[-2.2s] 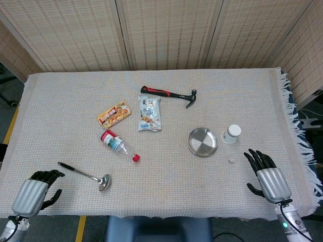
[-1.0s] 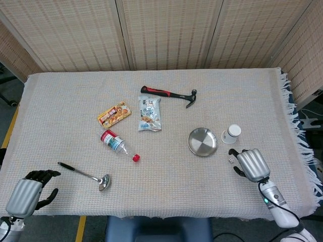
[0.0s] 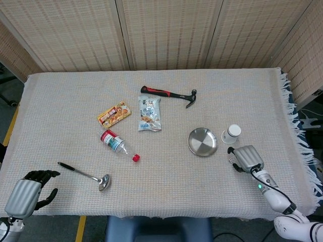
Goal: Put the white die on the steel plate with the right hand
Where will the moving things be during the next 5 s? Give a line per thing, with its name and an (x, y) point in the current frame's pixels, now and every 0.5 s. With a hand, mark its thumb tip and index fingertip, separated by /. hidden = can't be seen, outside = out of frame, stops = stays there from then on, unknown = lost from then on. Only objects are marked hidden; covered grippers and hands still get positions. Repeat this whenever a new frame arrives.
small white die: (231, 160) (231, 160) (231, 160) (231, 160) (231, 160) (232, 162) (226, 157) (213, 147) (203, 145) stops
right robot hand: (234, 164)/(229, 152) (234, 164)/(229, 154) (233, 164)/(229, 155) (233, 164)/(230, 156) (234, 164)/(231, 157) (233, 165)/(232, 159) (227, 159)/(226, 154) (216, 150)/(215, 143) (213, 147)/(210, 134) (226, 144)/(222, 125) (236, 143)/(233, 123)

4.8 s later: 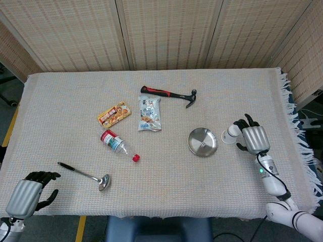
white paper cup: (231, 134) (230, 133) (228, 134) (231, 135) (229, 134) (231, 135) (231, 135) (231, 137) (229, 138) (214, 139) (208, 142)
right robot hand: (237, 144)/(234, 123) (234, 142)/(231, 122) (230, 143)/(227, 124) (232, 143)/(230, 126) (229, 142)/(226, 124) (228, 143)/(225, 123) (228, 143)/(226, 116) (225, 140)/(224, 130) (221, 141)/(224, 134) (207, 141)/(211, 133) (201, 142)/(204, 135)

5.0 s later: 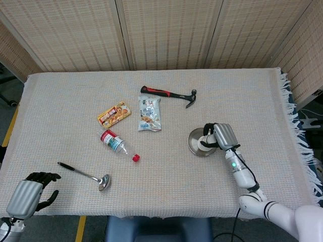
right robot hand: (201, 142)/(204, 135) (201, 139)/(204, 132) (200, 136)/(203, 130) (193, 140)/(198, 134) (196, 138)/(201, 132) (191, 144)/(195, 138) (200, 138)/(204, 131) (192, 143)/(196, 137) (198, 137)/(202, 131) (198, 138)/(200, 128) (202, 145)/(199, 121)

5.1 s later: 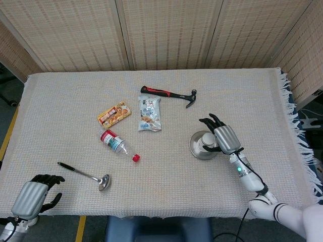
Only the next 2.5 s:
white paper cup: (206, 142) (206, 142) (206, 140) (211, 141) (232, 150) (238, 155)
right robot hand: (203, 146)/(199, 120) (208, 148)/(203, 128) (207, 147)/(204, 130) (211, 147)/(209, 131) (232, 156)/(231, 140) (238, 162)/(237, 145)

